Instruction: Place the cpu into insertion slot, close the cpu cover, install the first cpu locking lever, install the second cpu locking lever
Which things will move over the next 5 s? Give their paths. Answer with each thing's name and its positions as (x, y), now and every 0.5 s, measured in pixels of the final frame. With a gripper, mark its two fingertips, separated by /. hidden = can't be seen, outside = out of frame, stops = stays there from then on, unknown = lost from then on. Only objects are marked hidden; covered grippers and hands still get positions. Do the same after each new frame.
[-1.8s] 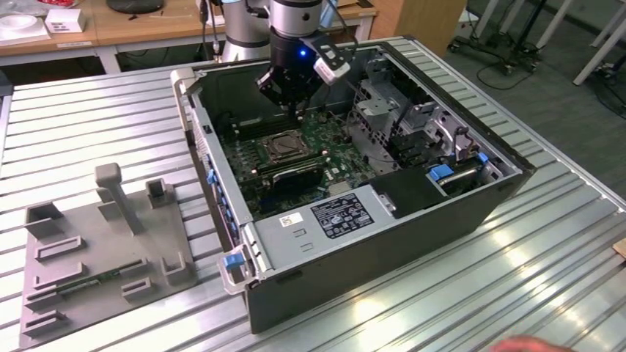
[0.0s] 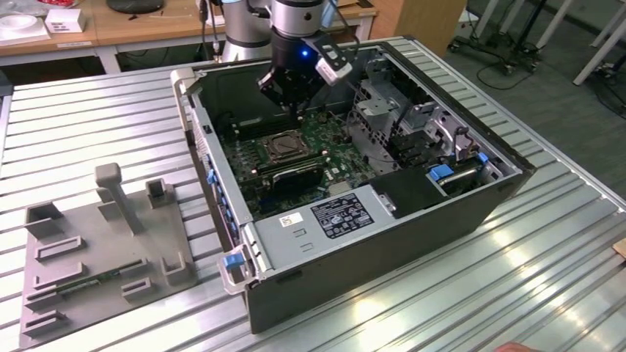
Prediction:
gripper: (293, 122)/(293, 122) (294, 124)/(294, 124) (294, 124)/(294, 124) (295, 125)/(295, 125) (296, 127)/(296, 127) (295, 130)/(295, 130) (295, 130)/(295, 130) (292, 131)/(292, 131) (289, 134)/(289, 134) stops

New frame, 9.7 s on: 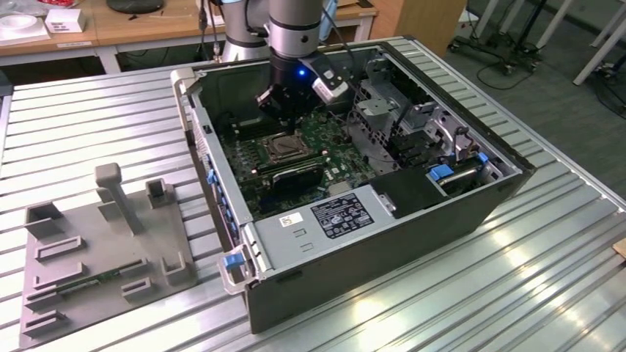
gripper: (291, 135)/(291, 135) (292, 136)/(292, 136) (293, 138)/(293, 138) (294, 140)/(294, 140) (296, 143)/(296, 143) (297, 145)/(297, 145) (298, 145)/(297, 145) (294, 146)/(294, 146) (290, 147)/(290, 147) (286, 149)/(286, 149) (284, 151)/(284, 151)

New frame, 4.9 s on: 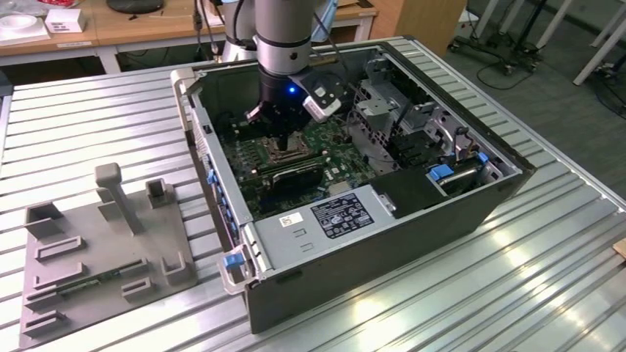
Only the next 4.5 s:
gripper: (284, 151)/(284, 151) (284, 151)/(284, 151) (283, 152)/(283, 152) (283, 155)/(283, 155) (282, 158)/(282, 158) (282, 159)/(282, 159) stops

